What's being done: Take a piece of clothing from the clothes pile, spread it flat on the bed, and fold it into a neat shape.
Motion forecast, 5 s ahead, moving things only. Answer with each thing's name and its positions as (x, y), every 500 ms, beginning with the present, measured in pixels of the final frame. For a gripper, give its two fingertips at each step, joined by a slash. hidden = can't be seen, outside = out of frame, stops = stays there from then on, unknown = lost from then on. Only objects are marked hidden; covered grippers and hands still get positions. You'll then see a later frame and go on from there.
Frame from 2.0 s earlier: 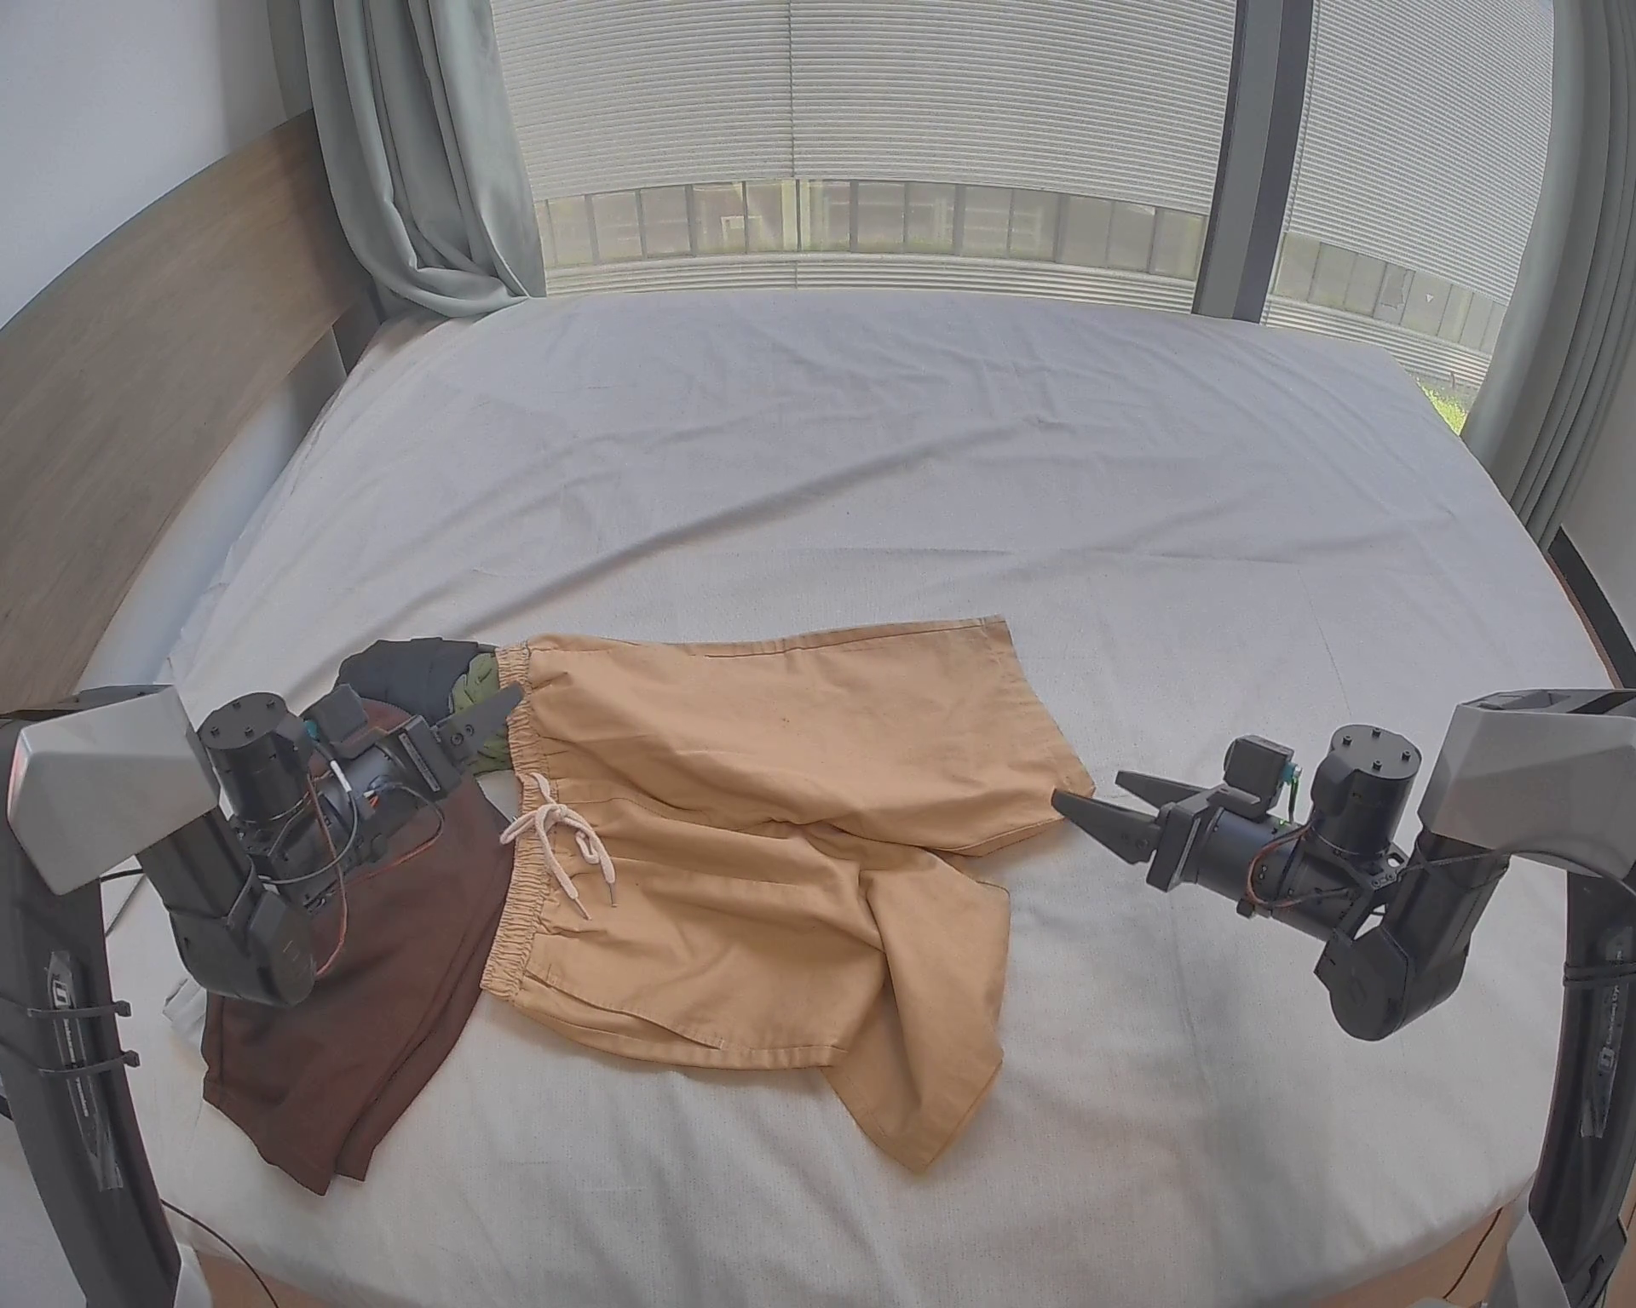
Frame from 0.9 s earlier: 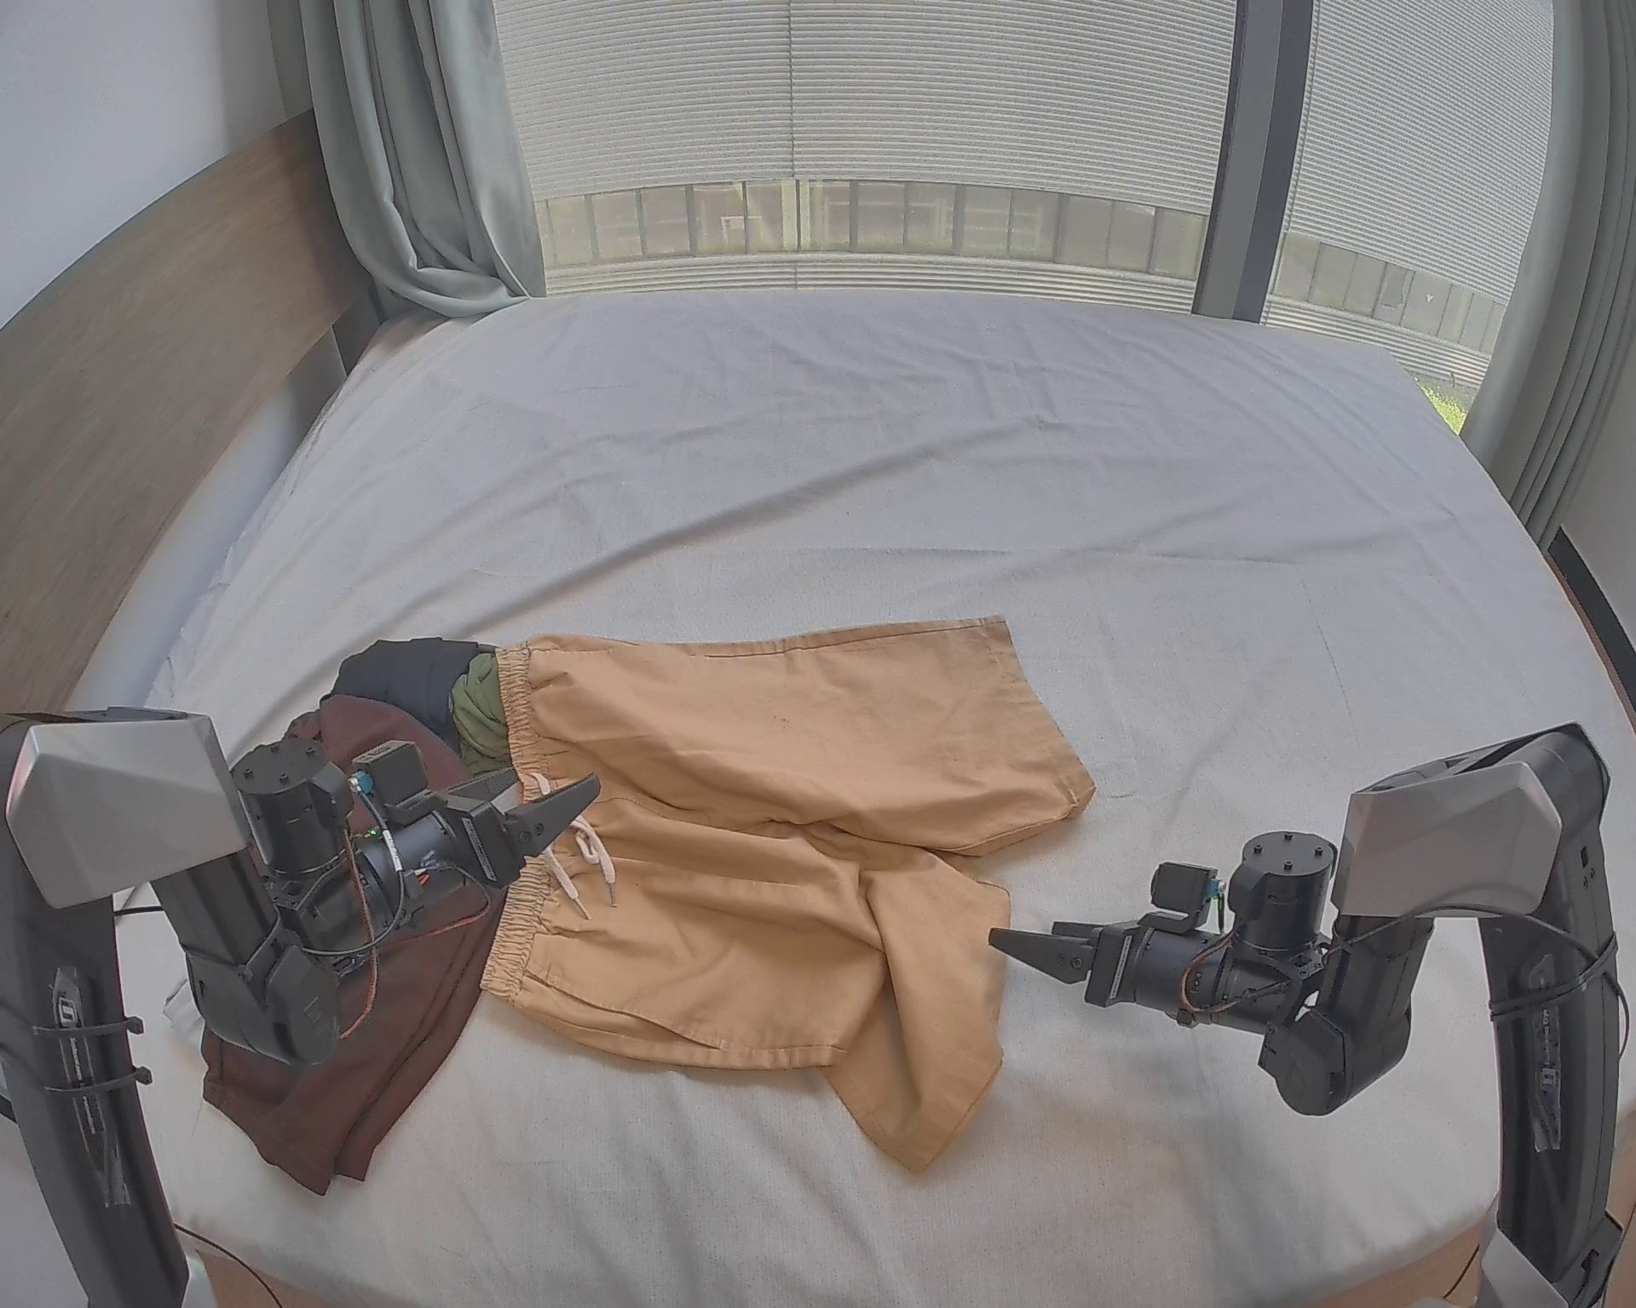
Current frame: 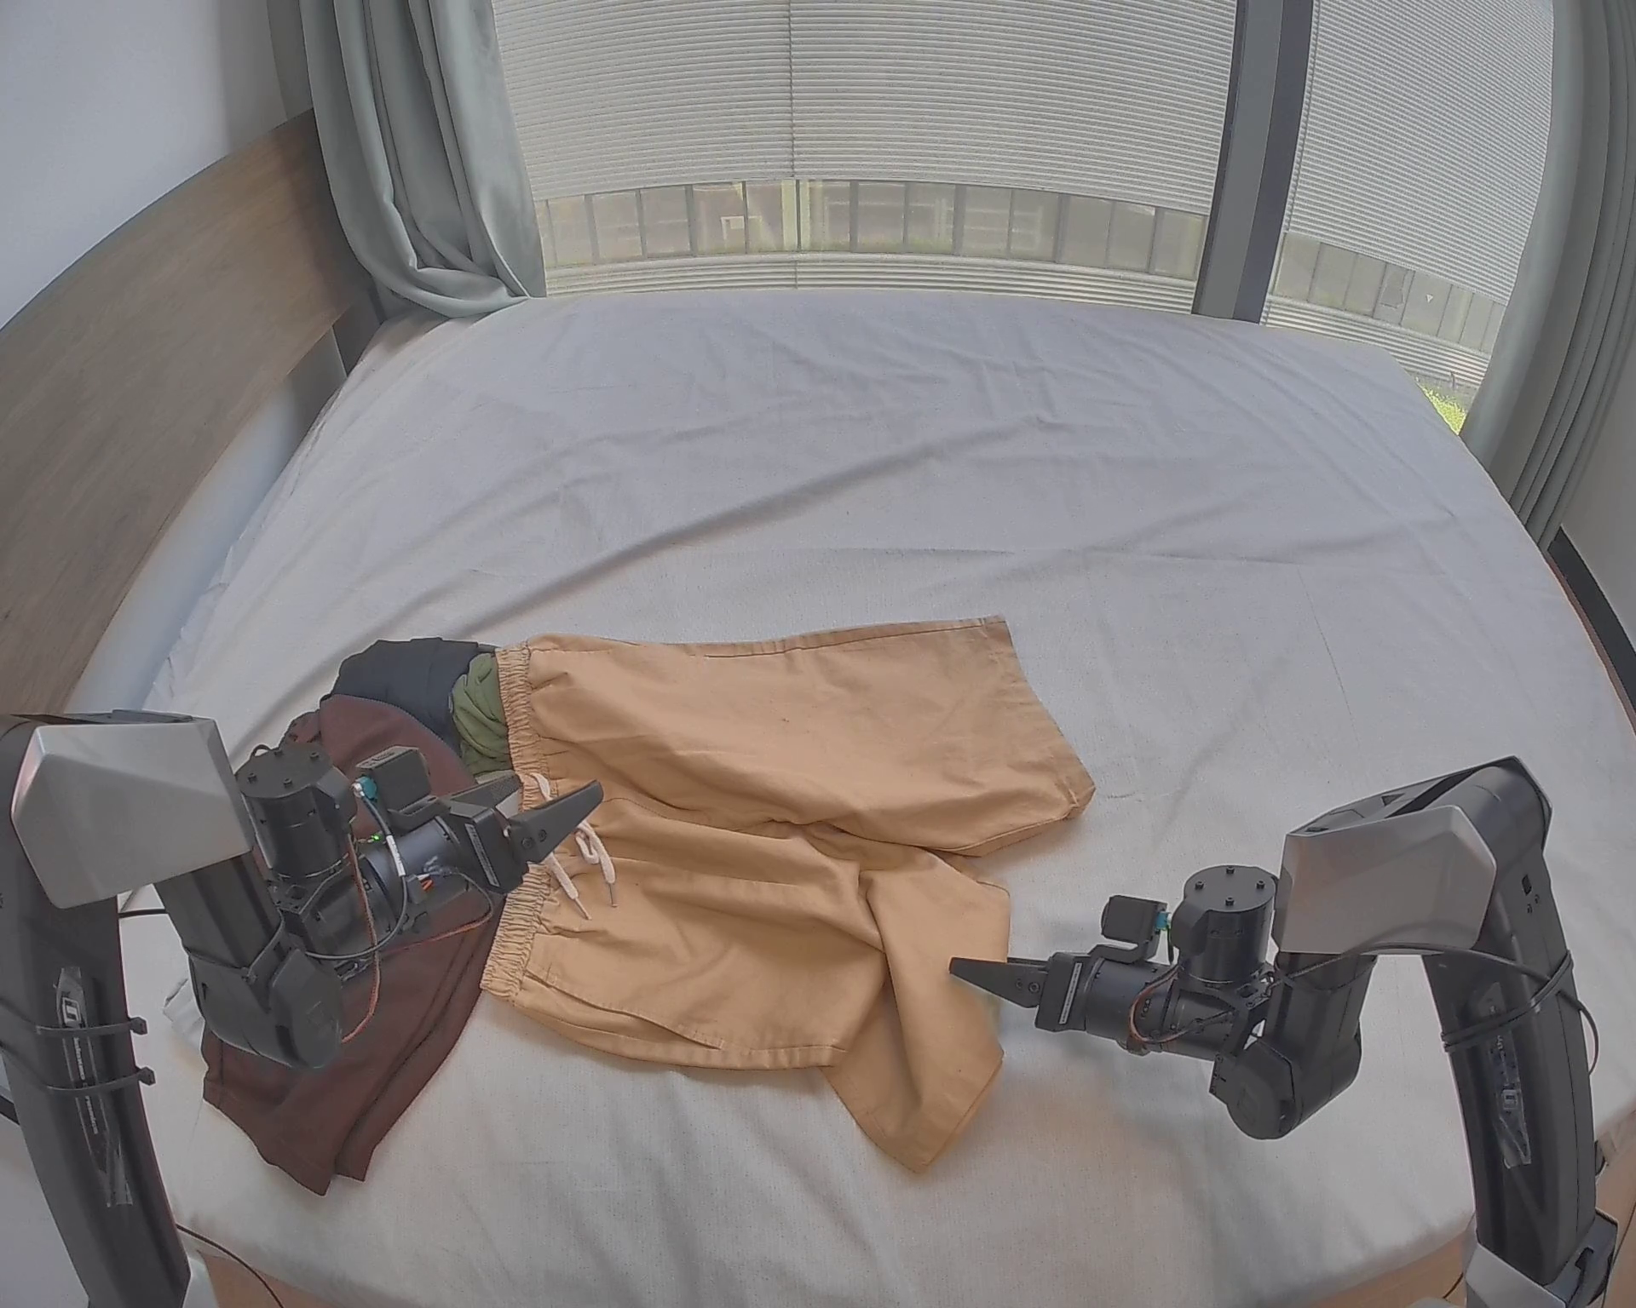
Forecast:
robot's left gripper: (517, 778)/(595, 789) (521, 783)/(598, 794) (521, 788)/(599, 798) (522, 791)/(600, 801) (521, 791)/(599, 801) (521, 792)/(599, 802) (523, 793)/(600, 803) (524, 798)/(602, 811) stops
robot's right gripper: (961, 958)/(1003, 959) (1010, 931)/(1013, 931) (1029, 922)/(1032, 922) (1032, 917)/(1035, 916) (1009, 989)/(1077, 971) (958, 1039)/(1026, 1027) (939, 1044)/(1003, 1036) (973, 938)/(1031, 944) (995, 886)/(1053, 897) (989, 939)/(1053, 936) (1003, 937)/(1064, 936)

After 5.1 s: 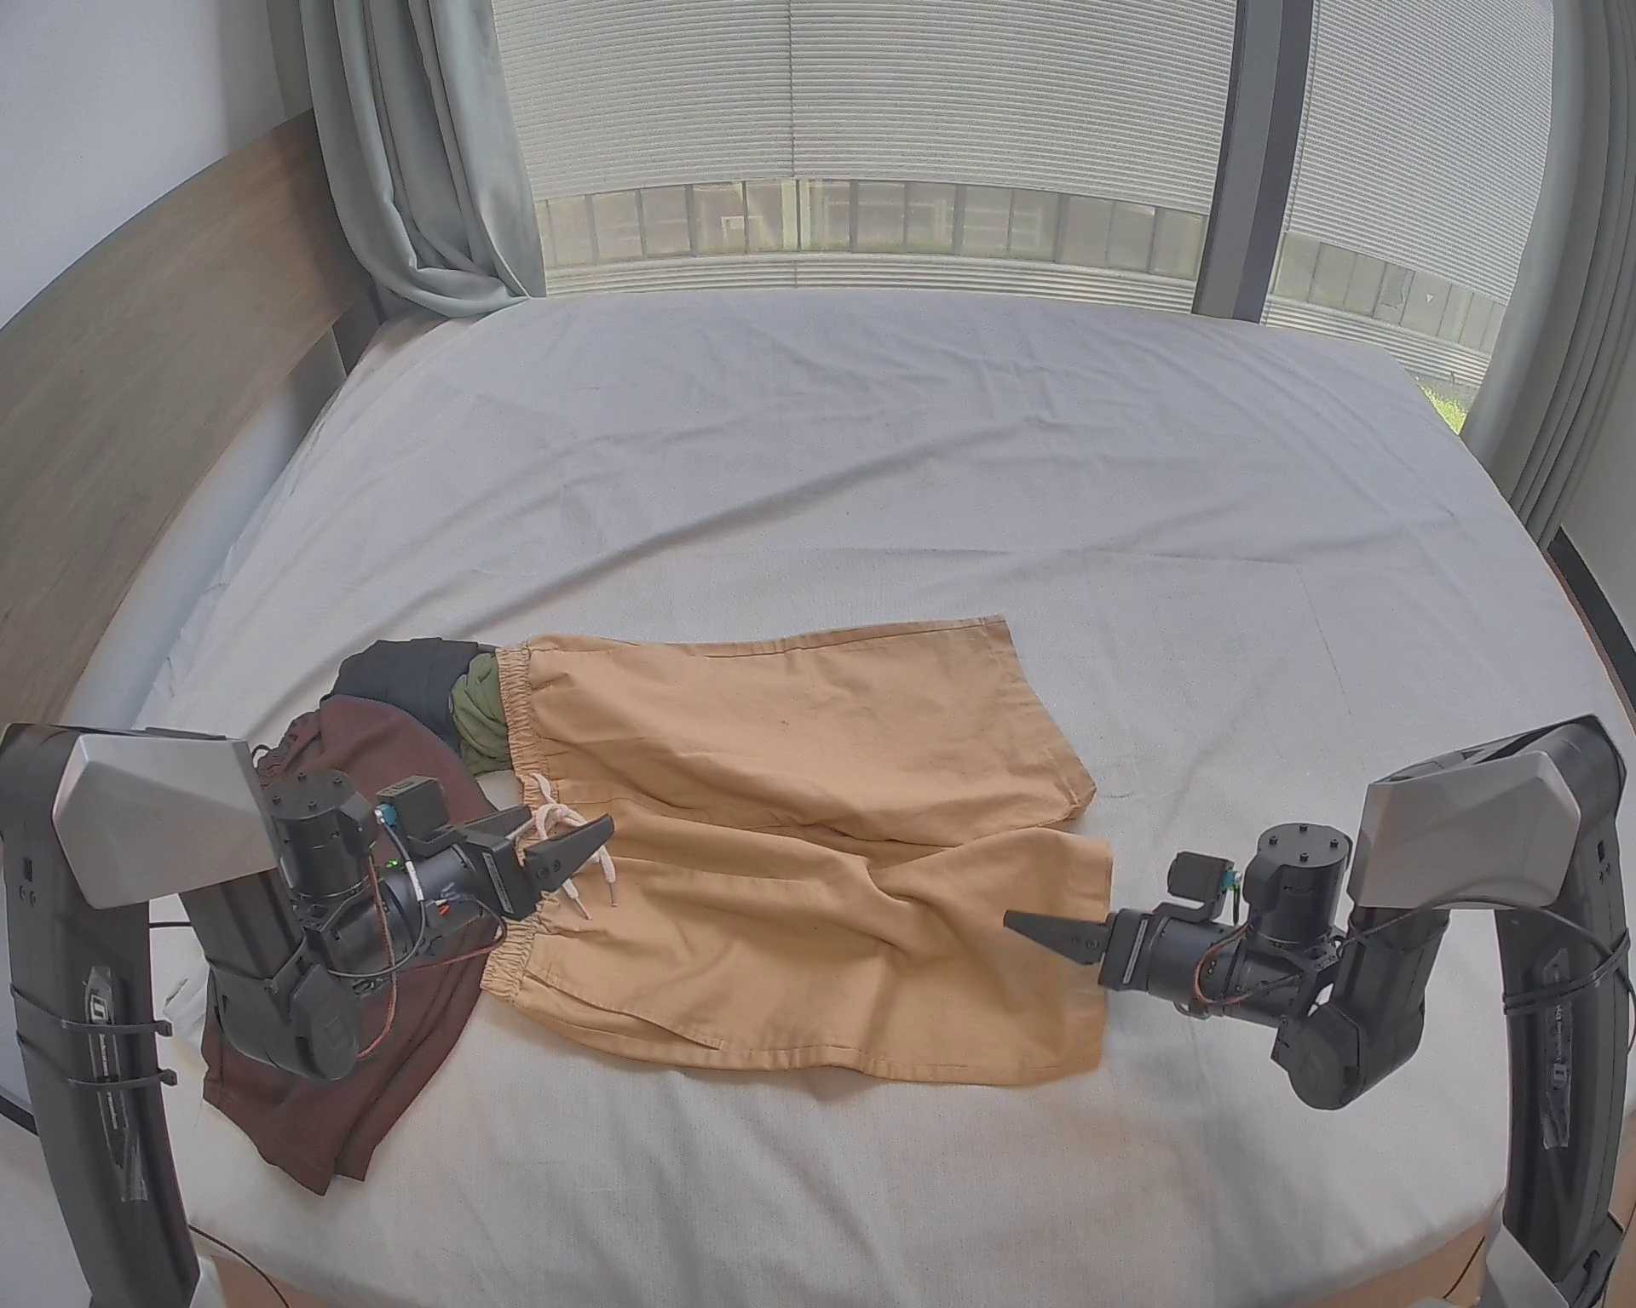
robot's left gripper: (529, 809)/(607, 822) (530, 812)/(607, 825) (532, 814)/(610, 827) (532, 813)/(610, 826) (533, 818)/(611, 831) (516, 819)/(593, 832) (487, 879)/(560, 888) (480, 933)/(553, 935) (486, 975)/(558, 975) (514, 971)/(523, 971) (516, 972)/(522, 972)
robot's right gripper: (1014, 899)/(1073, 906) (1023, 838)/(1082, 853) (1039, 799)/(1095, 822) (1072, 805)/(1076, 807) (1092, 793)/(1096, 795) (1076, 766)/(1141, 784) (1107, 705)/(1175, 724) (1101, 699)/(1170, 717) (1097, 702)/(1166, 720) (1096, 710)/(1165, 728) (1077, 907)/(1151, 897)

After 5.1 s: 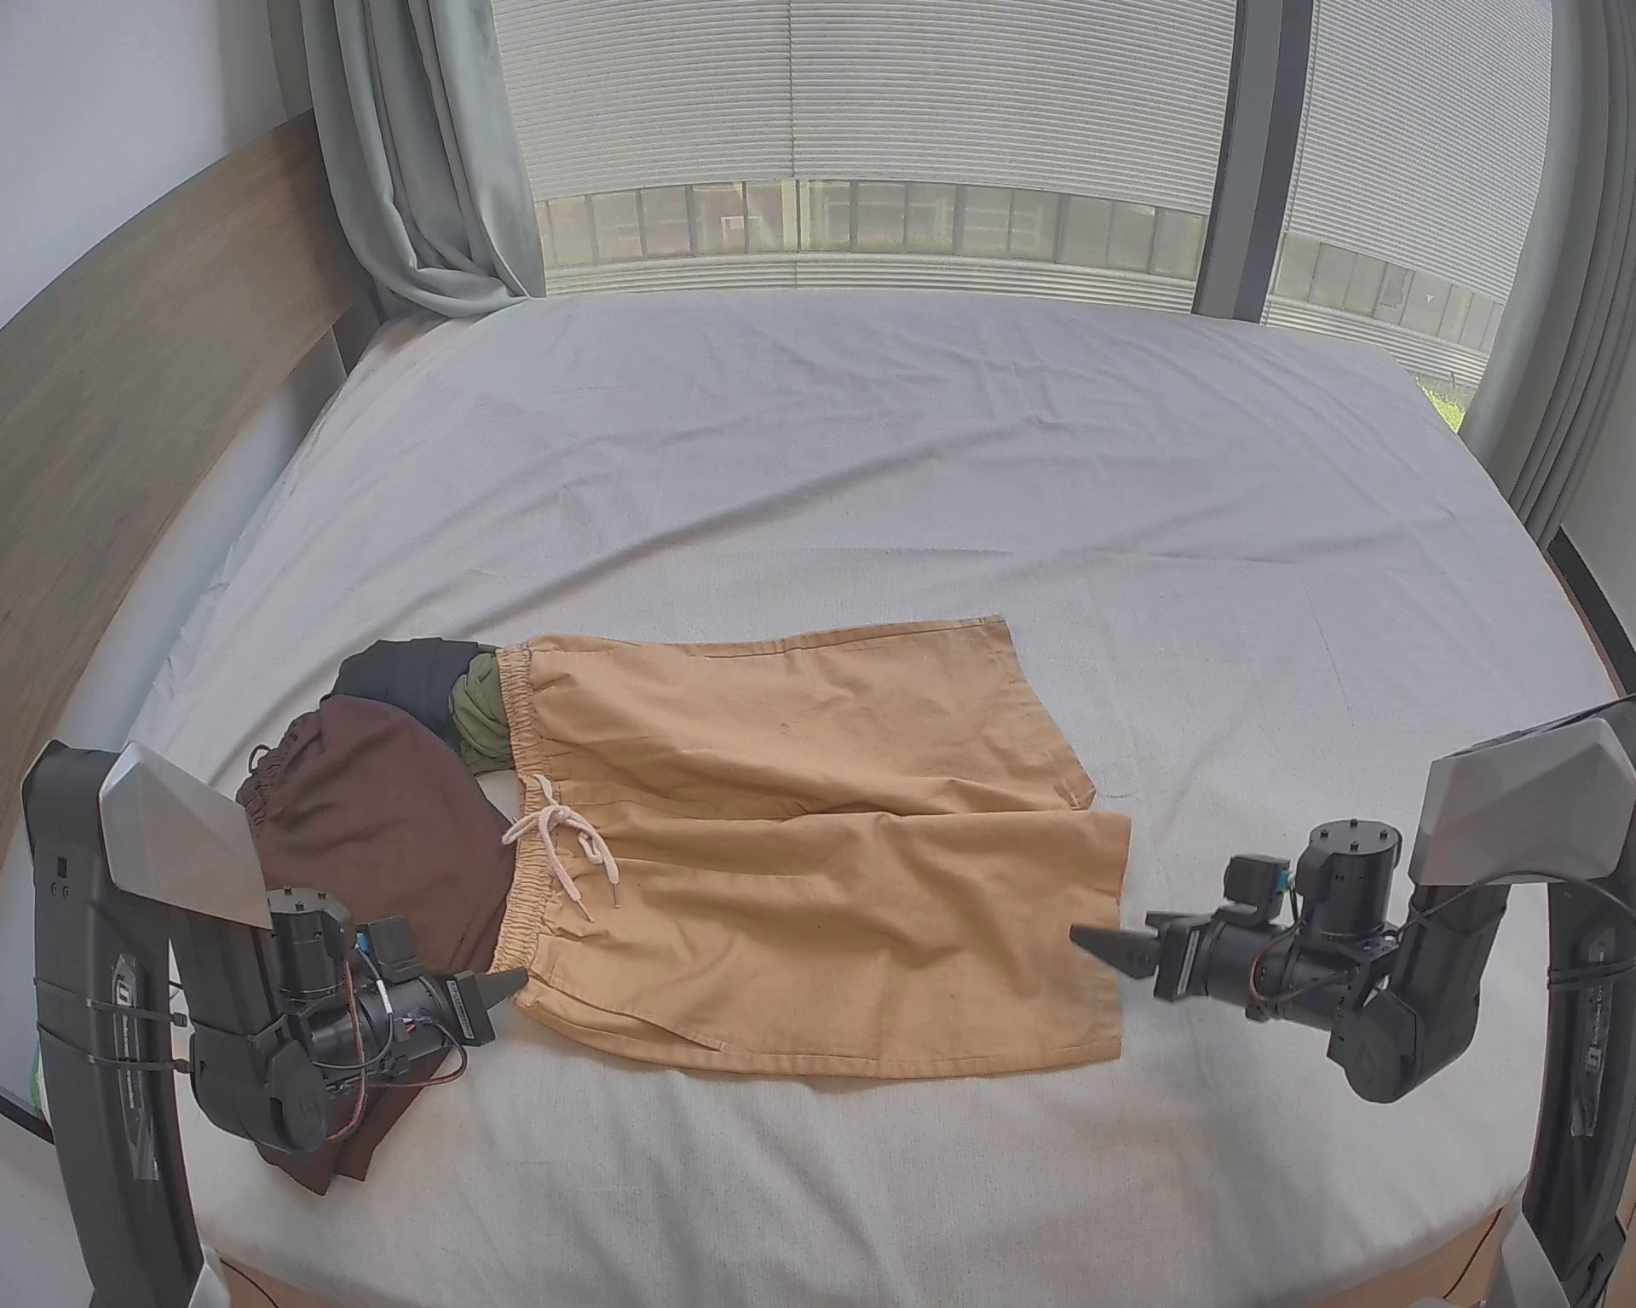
tan drawstring shorts: (810, 856) (810, 856) (810, 856) (810, 856) (810, 856) (810, 856) (810, 856) (813, 866) (816, 903) (821, 930) (820, 936)
robot's left gripper: (517, 972)/(523, 972) (518, 972)/(524, 972) (518, 972)/(524, 972) (518, 971)/(524, 971) (518, 971)/(524, 971) (518, 970)/(524, 971) (517, 970)/(524, 971) (508, 993)/(513, 993) (495, 1044)/(500, 1045) (495, 1095)/(500, 1096) (487, 1115)/(493, 1118)
robot's right gripper: (1077, 942)/(1152, 929) (1071, 1047)/(1143, 1026) (1041, 1049)/(1111, 1039) (1023, 1033)/(1085, 1032) (1045, 1015)/(1103, 1014) (1042, 1015)/(1100, 1014) (1075, 1017)/(1078, 1017) (1098, 1044)/(1101, 1044) (1126, 1094)/(1130, 1093) (1136, 1131)/(1140, 1129) (1144, 1139)/(1148, 1138)

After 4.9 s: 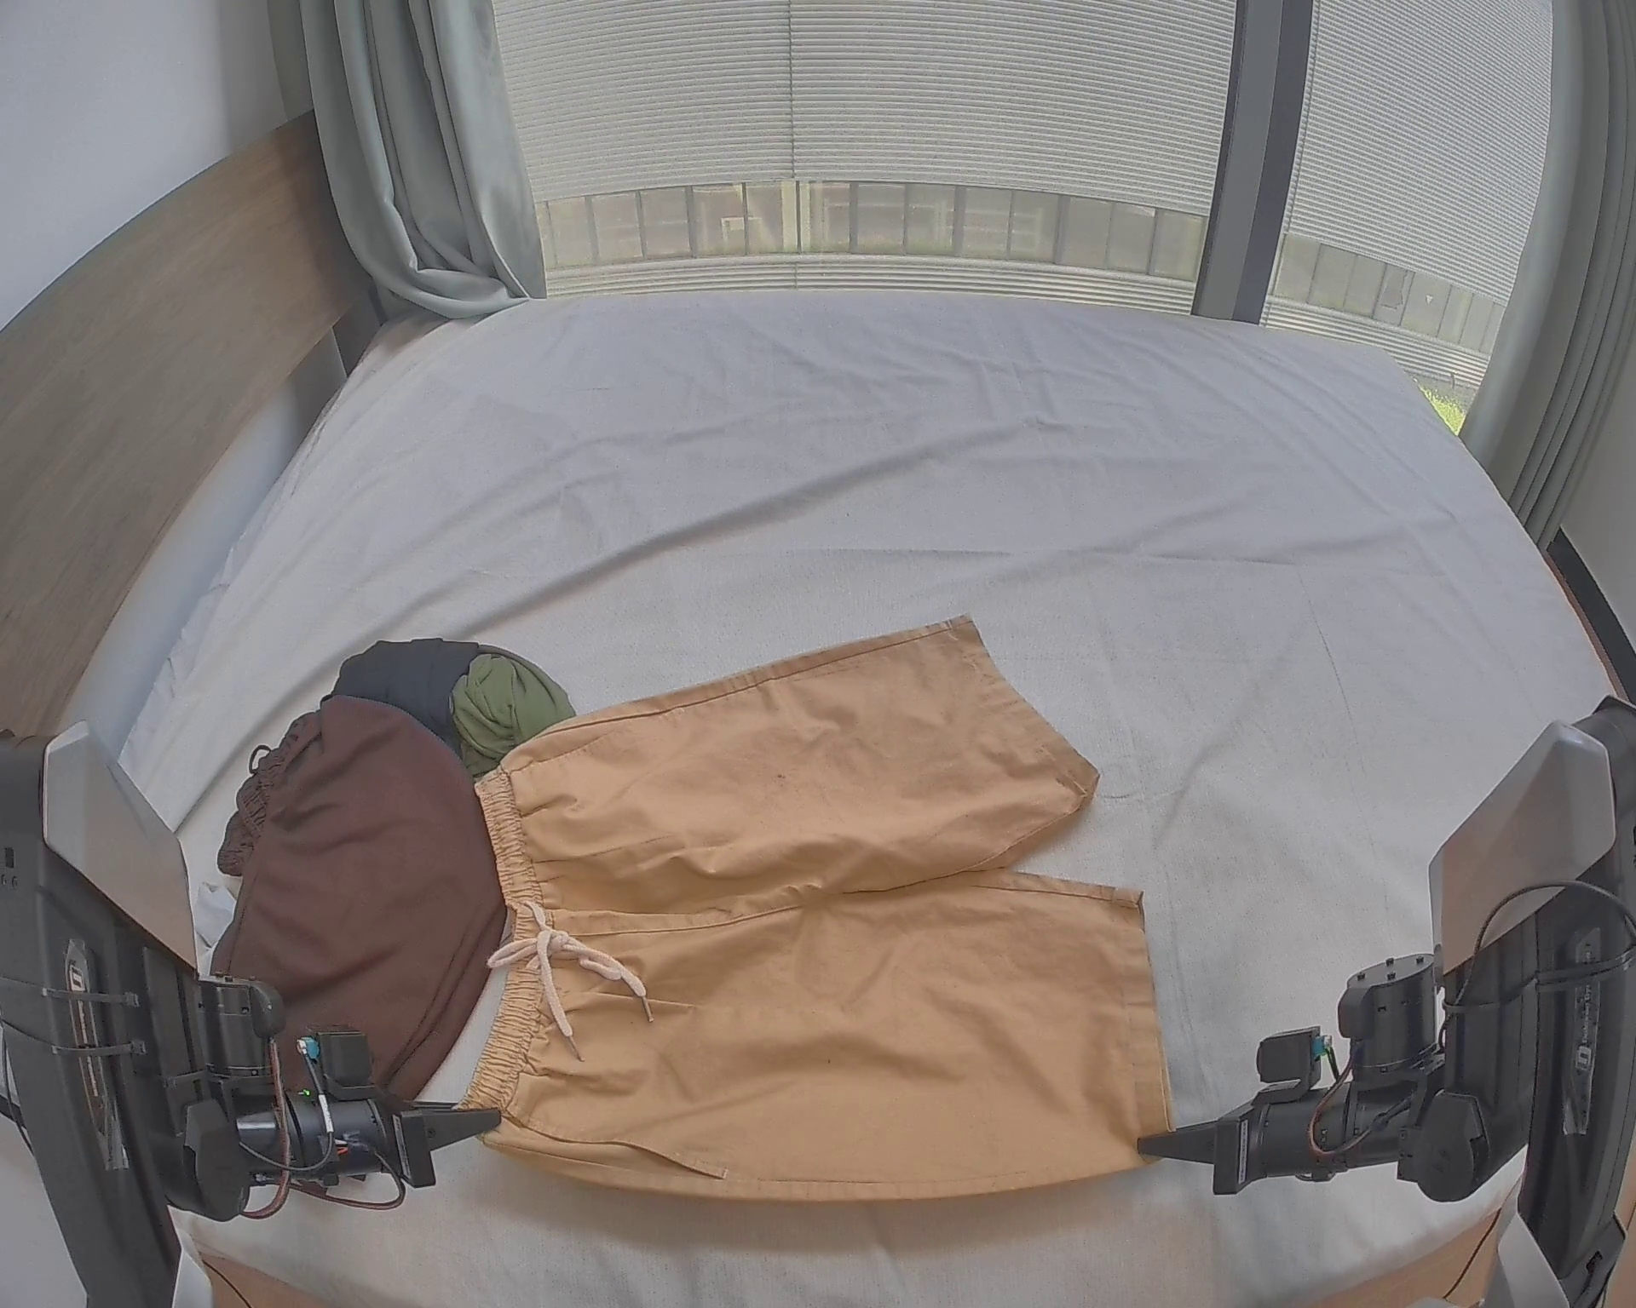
tan drawstring shorts: (821, 940) (816, 919) (811, 893) (806, 852) (817, 823) (816, 806) (819, 795) (822, 785) (824, 777) (813, 777) (803, 779)
robot's left gripper: (488, 1114)/(494, 1116) (495, 1089)/(500, 1092) (498, 981)/(503, 982) (499, 935)/(503, 935) (488, 885)/(493, 884) (483, 861)/(487, 859) (476, 841)/(480, 838) (471, 827)/(475, 824) (465, 810)/(469, 806) (459, 792)/(463, 788) (464, 796)/(468, 792)
robot's right gripper: (1144, 1139)/(1148, 1137) (1140, 1103)/(1143, 1102) (1140, 972)/(1144, 972) (1140, 845)/(1143, 844) (1137, 747)/(1140, 748) (1130, 683)/(1133, 683) (1106, 641)/(1109, 642) (1073, 589)/(1076, 591) (1057, 573)/(1060, 575) (1036, 577)/(1039, 578) (1029, 594)/(1033, 595)

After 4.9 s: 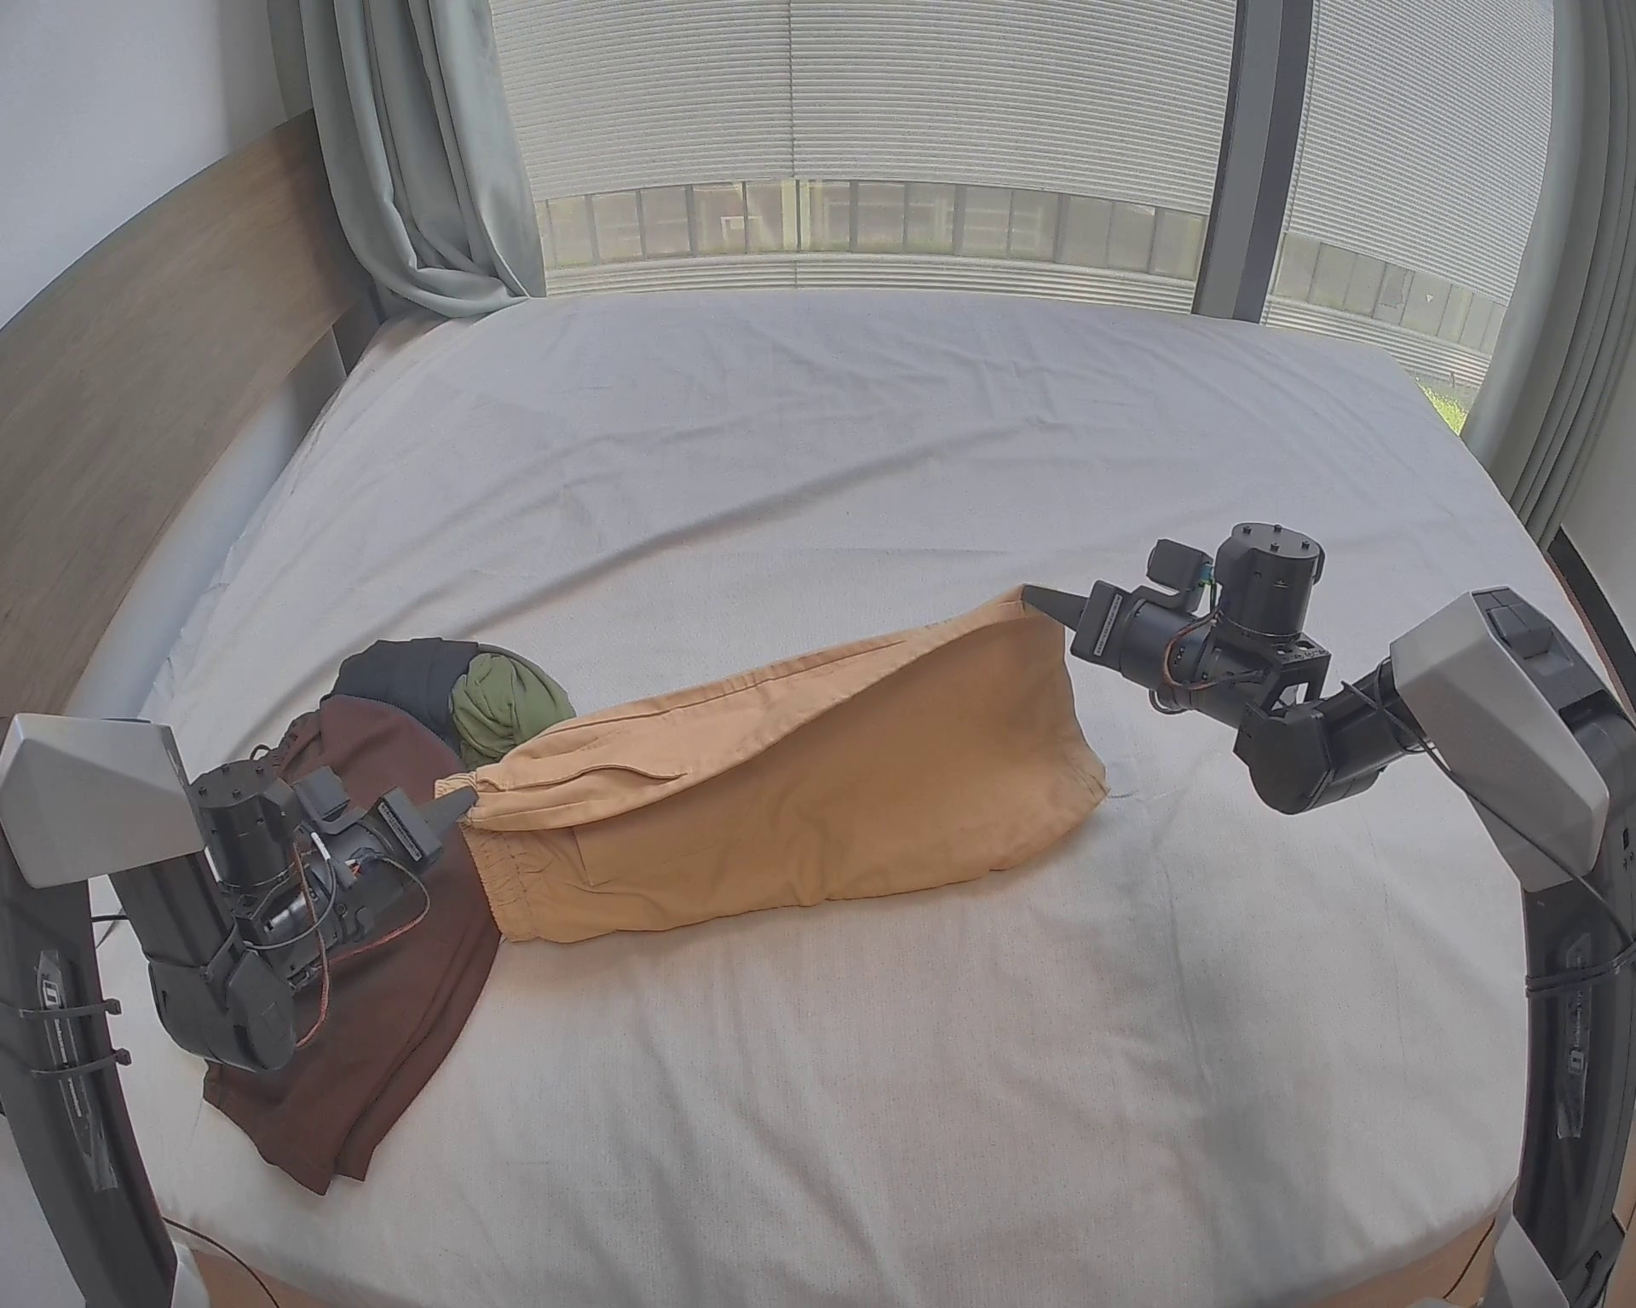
robot's left gripper: (464, 797)/(468, 792) (462, 796)/(470, 787) (422, 784)/(472, 728) (425, 764)/(474, 706) (444, 775)/(505, 731) (443, 818)/(528, 815) stops
robot's right gripper: (1030, 592)/(1033, 593) (1014, 584)/(1042, 594) (996, 575)/(1062, 597) (999, 623)/(1068, 642) (1048, 759)/(1113, 757) (1036, 820)/(1101, 818) (988, 858)/(1059, 855) (964, 863)/(1035, 864) (919, 845)/(989, 854) (887, 821)/(952, 840) (920, 829)/(924, 830)

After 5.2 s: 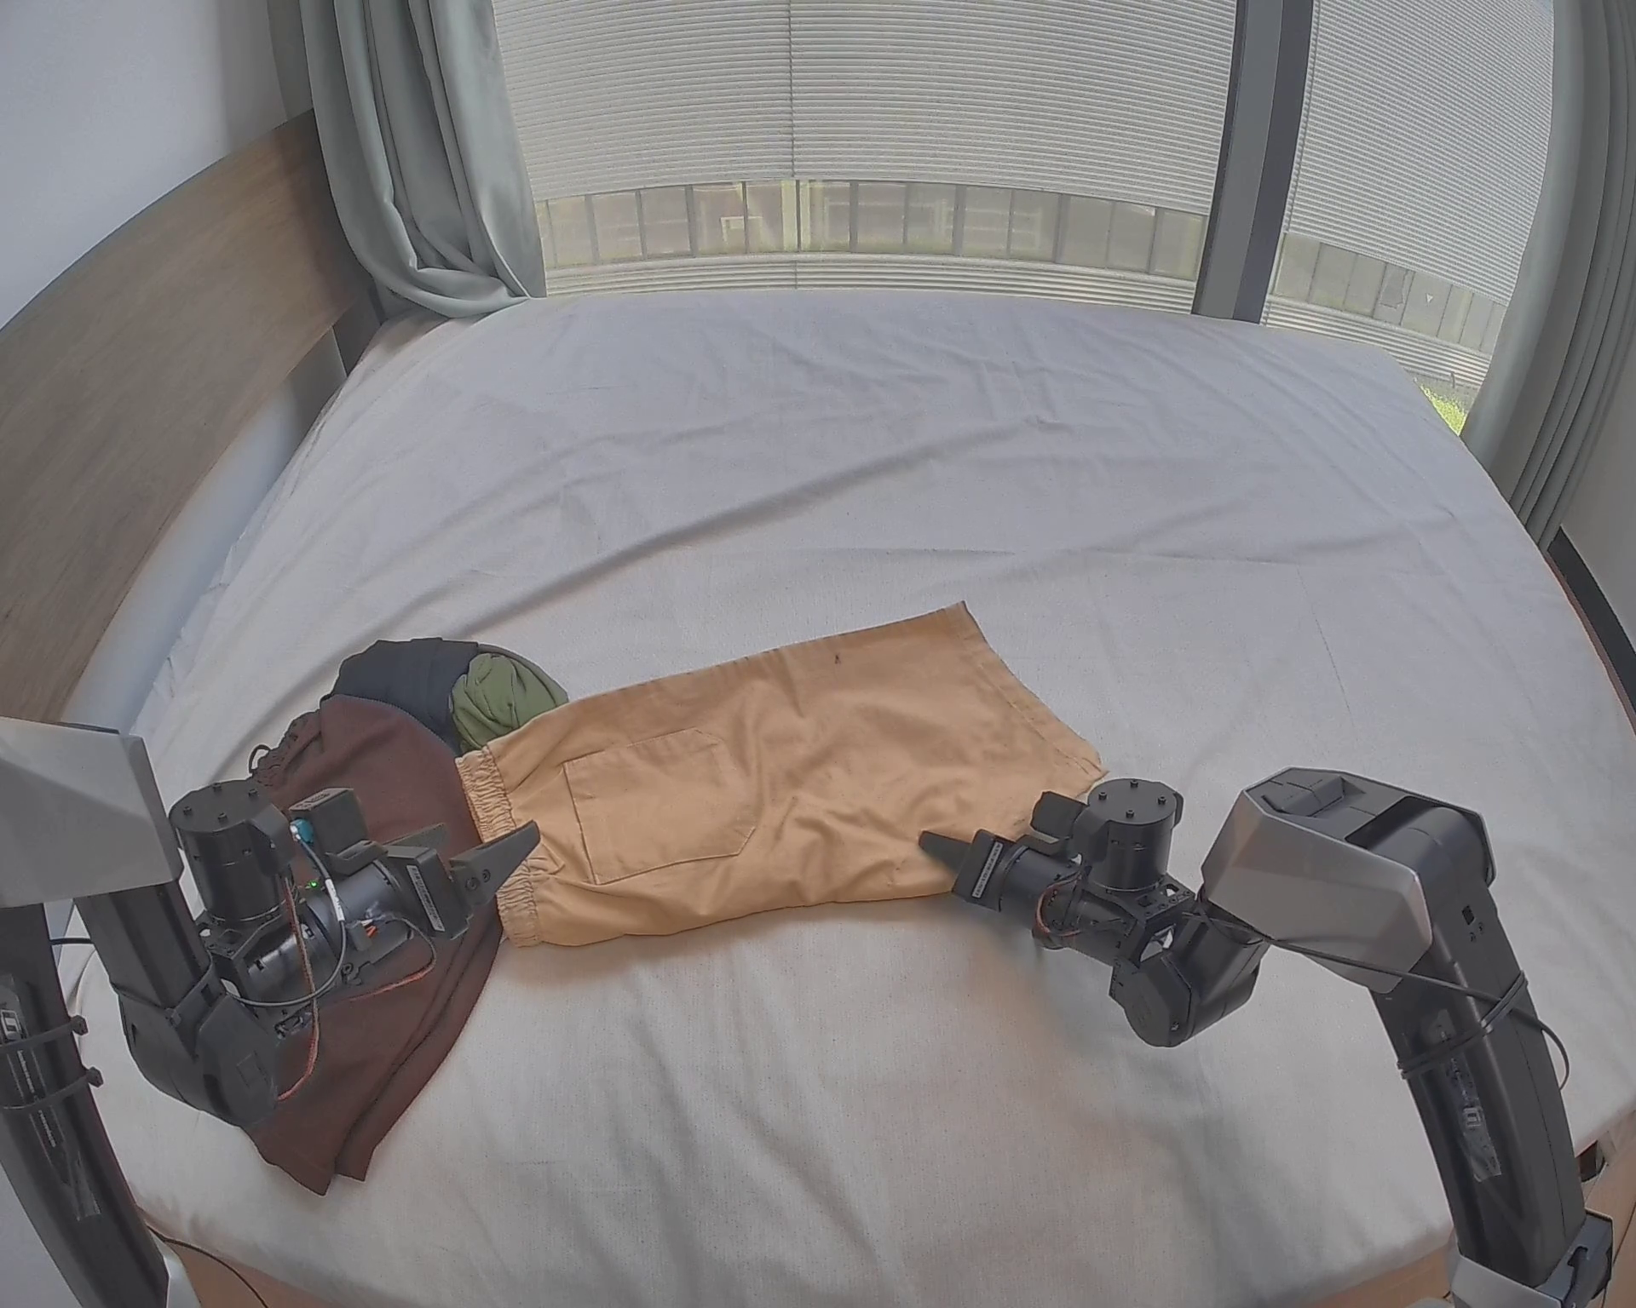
tan drawstring shorts: (782, 782) (826, 815) (874, 876) (913, 925) stops
robot's left gripper: (444, 827)/(531, 829) (446, 833)/(533, 835) (465, 848)/(552, 853) (493, 863)/(578, 875) (517, 882)/(596, 912) (522, 915)/(598, 945) (551, 968)/(619, 995) (576, 983)/(641, 1002) (592, 988)/(655, 1004) (630, 1000)/(694, 1020) (638, 1001)/(704, 1022)
robot's right gripper: (930, 833)/(933, 834) (979, 876)/(983, 876) (1061, 971)/(1065, 971) (1055, 1014)/(1089, 1016) (1009, 1119)/(1088, 1108) (947, 1107)/(1025, 1079) (980, 1000)/(1048, 984) (987, 989)/(1054, 974) (981, 1004)/(1050, 988) (977, 1012)/(1047, 996) (975, 1017)/(1045, 1001)

